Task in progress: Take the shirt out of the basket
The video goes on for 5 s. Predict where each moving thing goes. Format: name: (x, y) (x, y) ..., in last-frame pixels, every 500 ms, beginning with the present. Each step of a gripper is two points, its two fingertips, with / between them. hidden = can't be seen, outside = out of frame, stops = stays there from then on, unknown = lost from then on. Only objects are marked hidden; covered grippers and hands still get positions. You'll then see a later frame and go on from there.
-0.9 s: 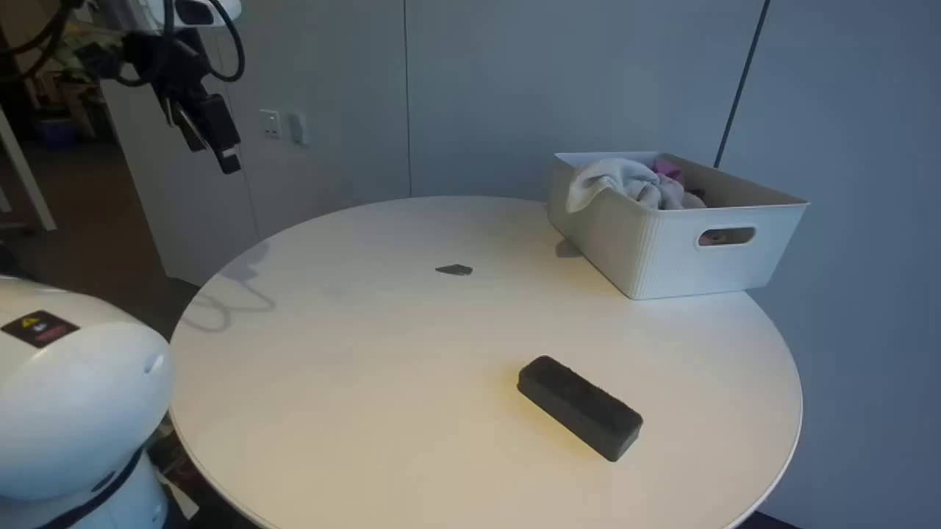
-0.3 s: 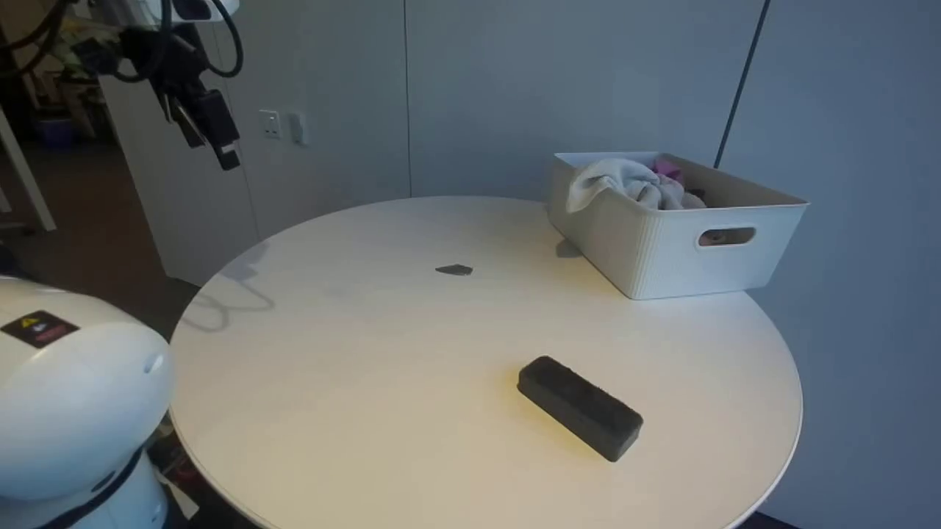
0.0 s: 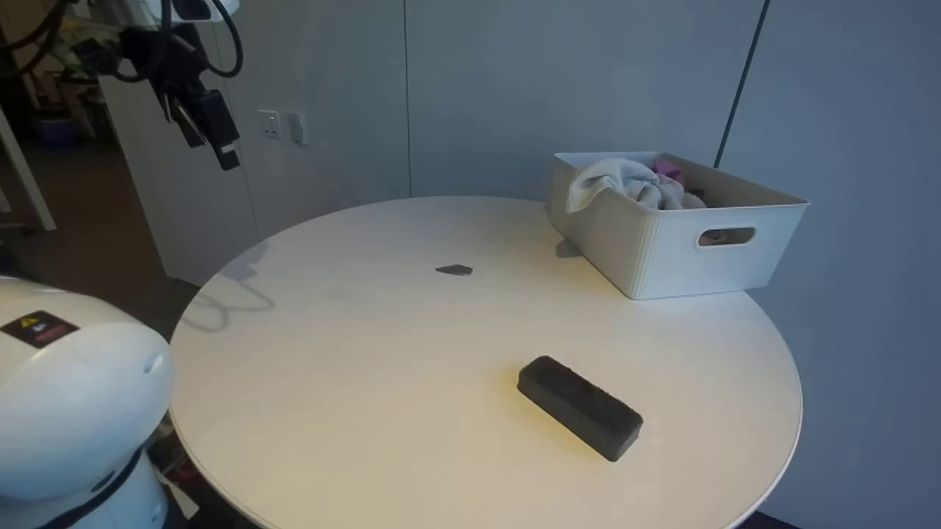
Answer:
gripper: (234, 166)/(203, 147) (311, 123)/(283, 105) (450, 35)/(426, 19) (531, 17)/(511, 7) (531, 29)/(513, 19) (579, 90)/(570, 85) (622, 134)/(604, 134) (640, 161)/(606, 163) (601, 168)/(564, 162) (601, 185)/(568, 180) (589, 186)/(577, 184)

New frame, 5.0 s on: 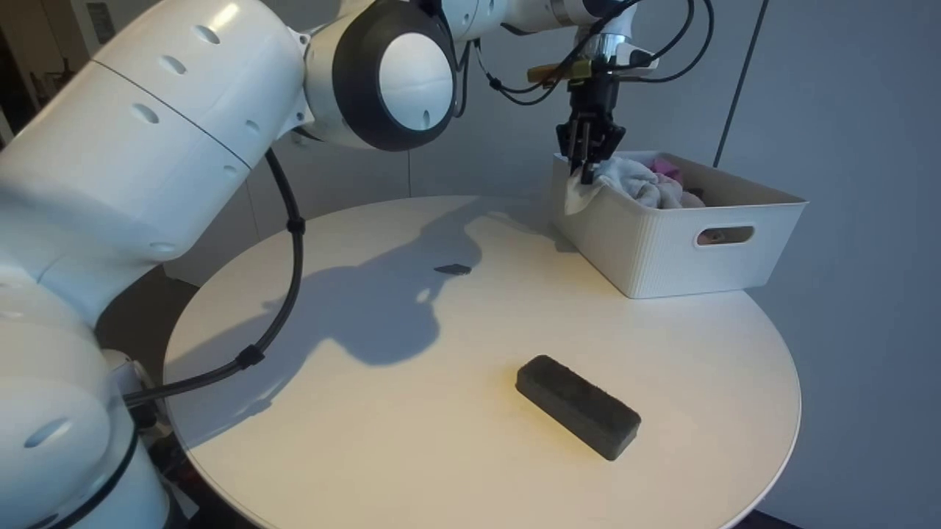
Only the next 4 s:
white shirt: (625, 187) (624, 183) (627, 149) (610, 105) (556, 109) (498, 168) (488, 210) (500, 239) (512, 268)
gripper: (589, 186)/(577, 184) (586, 180)/(583, 179) (620, 72)/(617, 72) outside outside outside (531, 72)/(527, 74) (493, 180)/(491, 180) (469, 219)/(459, 217)

